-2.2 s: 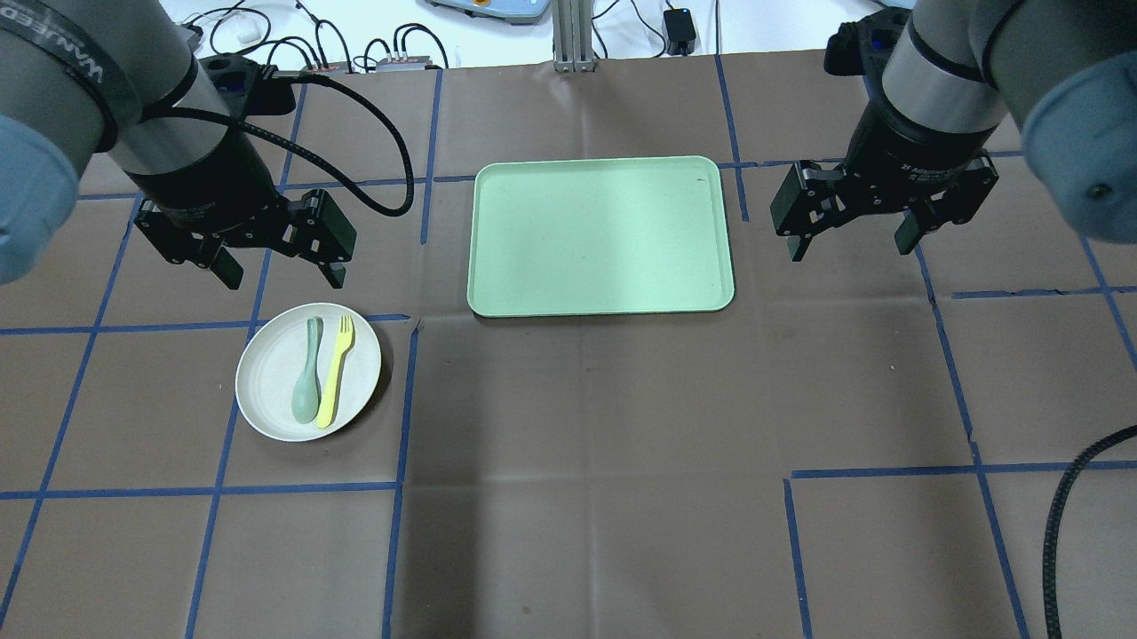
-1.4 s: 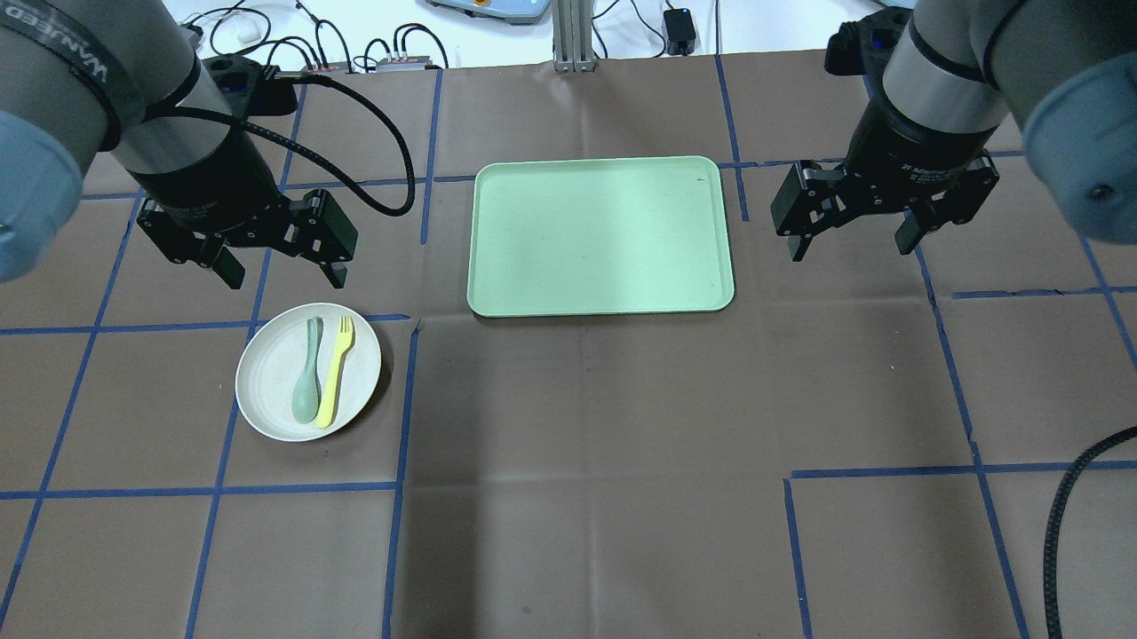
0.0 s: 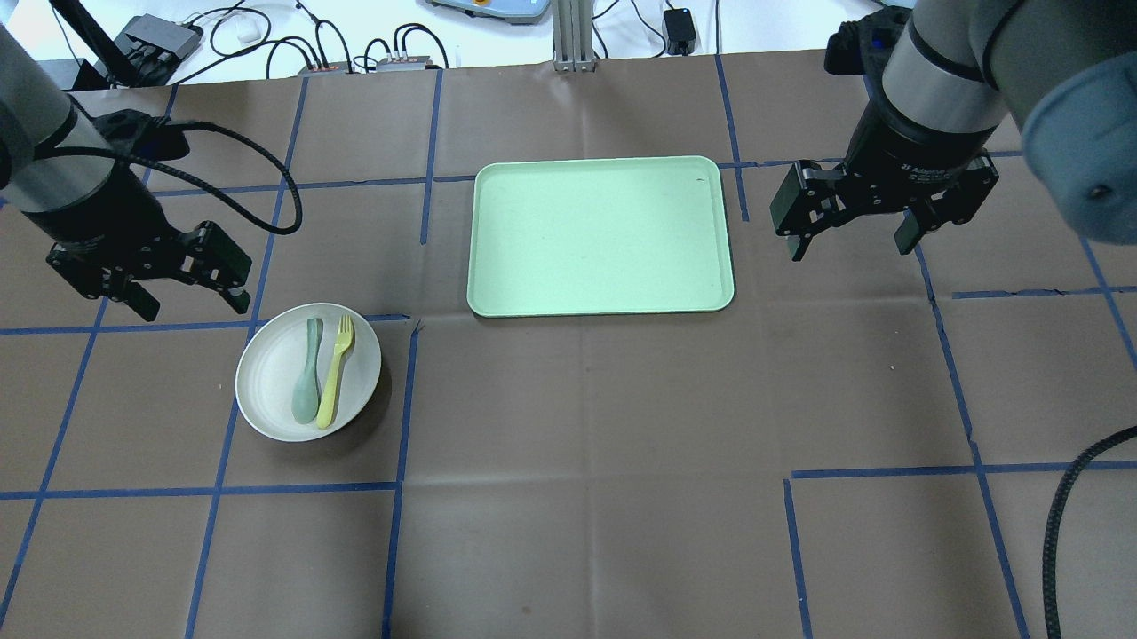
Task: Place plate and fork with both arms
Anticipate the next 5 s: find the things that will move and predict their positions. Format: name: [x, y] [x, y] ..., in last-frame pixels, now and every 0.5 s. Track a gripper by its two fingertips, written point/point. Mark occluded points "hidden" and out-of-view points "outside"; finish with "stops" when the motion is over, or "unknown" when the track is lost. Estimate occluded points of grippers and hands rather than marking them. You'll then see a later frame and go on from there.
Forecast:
white round plate: [309, 373] [309, 373] [309, 373] [309, 373] [309, 373] [310, 372] [310, 372] [311, 371] [319, 357] [329, 339] [437, 262]
yellow plastic fork: [336, 369] [336, 369] [336, 369] [336, 369] [336, 369] [336, 369] [337, 369] [338, 369] [344, 352] [351, 331] [455, 255]
pale green spoon: [307, 375] [307, 375] [307, 375] [307, 375] [307, 374] [309, 374] [310, 373] [311, 373] [321, 358] [333, 339] [437, 262]
robot's left gripper: [162, 313]/[246, 305] [145, 349]/[218, 341] [177, 363]/[240, 353] [195, 364]/[249, 349] [204, 371]/[256, 355] [216, 376]/[261, 362] [237, 375]/[256, 369] [245, 373]/[257, 368] [249, 368]/[250, 368] [272, 334]/[274, 333] [370, 261]/[372, 261]

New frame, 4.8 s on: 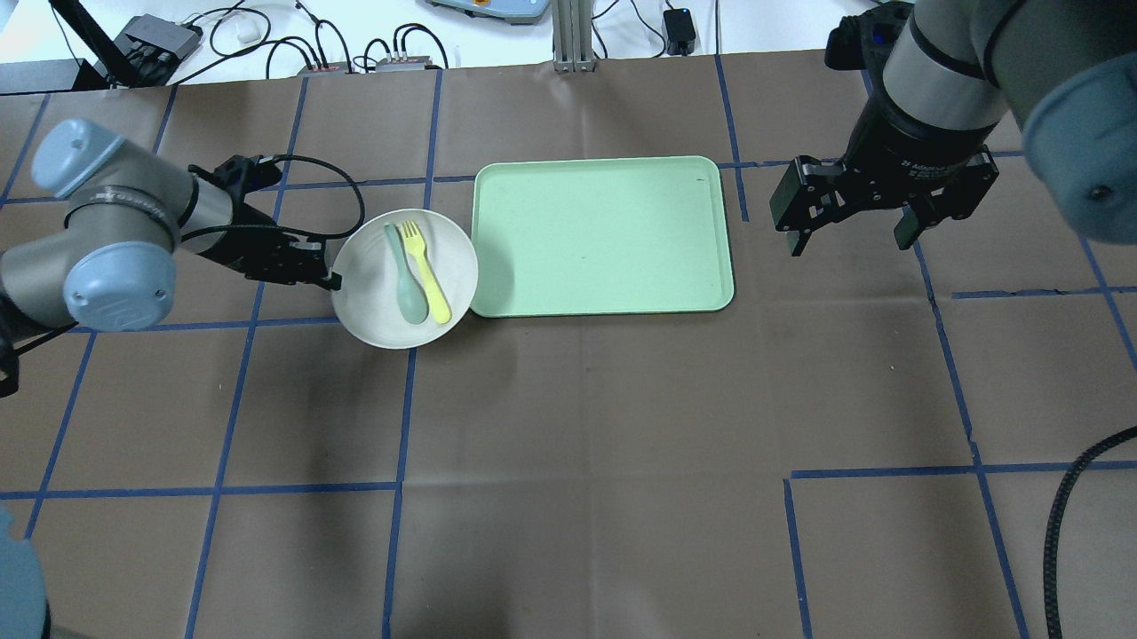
white round plate: [405, 279] [496, 235] [558, 218] [568, 221] stops
yellow plastic fork: [425, 270] [512, 230] [574, 217] [581, 219] [577, 220] stops
pale green spoon: [405, 279] [496, 235] [557, 220] [564, 224] [560, 224] stops
robot's left gripper: [332, 284]/[334, 283] [439, 226]/[441, 226] [498, 213]/[500, 213] [510, 221]/[512, 221] [503, 226]/[509, 225] [488, 224]/[517, 221] [457, 209]/[509, 204] [356, 211]/[425, 213] [277, 256]/[366, 257] [262, 269]/[354, 271] [259, 270]/[349, 280]
robot's right gripper: [797, 246]/[896, 241] [798, 246]/[896, 241] [799, 246]/[897, 241] [800, 246]/[898, 240] [800, 245]/[899, 240] [800, 245]/[899, 240] [801, 245]/[900, 240] [805, 241]/[903, 236] [793, 235]/[889, 231] [735, 204]/[822, 196] [664, 176]/[744, 169]

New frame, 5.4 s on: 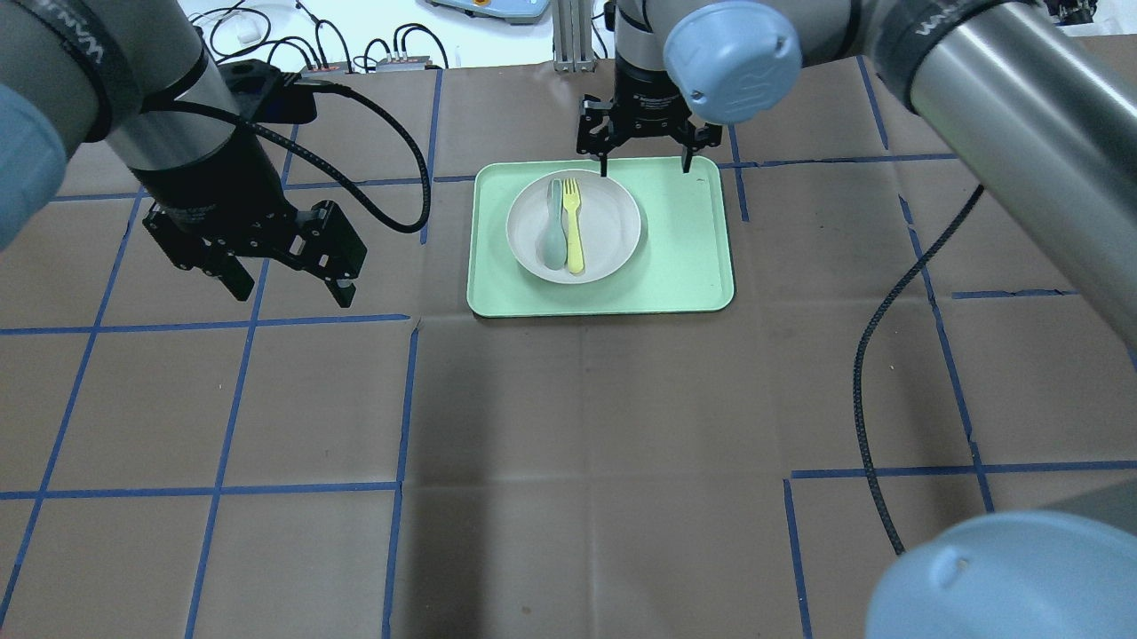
robot's left gripper: [245, 300]/[338, 303] [196, 314]/[293, 315] [202, 289]/[300, 284] [225, 284]/[319, 279] [245, 283]/[337, 280] stops
robot's right gripper: [592, 170]/[665, 167] [550, 186]/[617, 183] [557, 206]/[609, 203] [566, 219]/[600, 218] [569, 228]/[597, 227] [568, 231]/[595, 230] [567, 232]/[594, 230] [569, 232]/[593, 230] [573, 231]/[589, 230] [575, 225]/[586, 224] [579, 205]/[591, 205]

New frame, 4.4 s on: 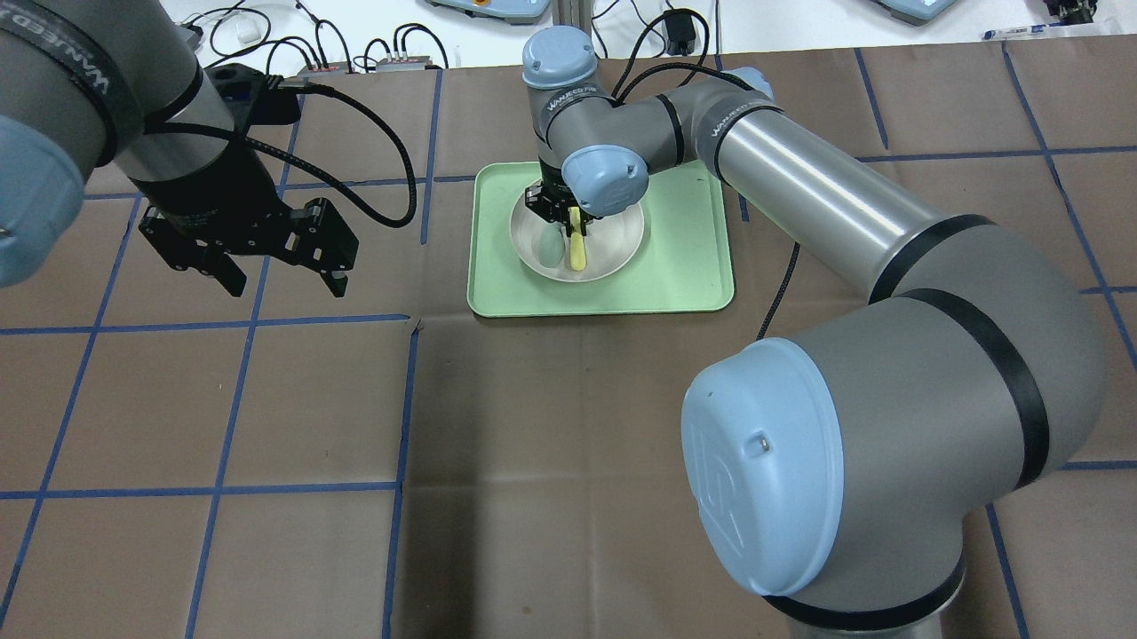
yellow plastic fork: [576, 224] [579, 207] [618, 191] [675, 202] [690, 210] [686, 215] stops
robot's right gripper: [575, 227]/[586, 226] [575, 208]/[587, 207] [629, 194]/[641, 194] [685, 206]/[697, 206] [688, 224]/[699, 224] [678, 218]/[706, 219] [677, 194]/[741, 193] [751, 198]/[830, 192] [796, 244]/[891, 237] stops

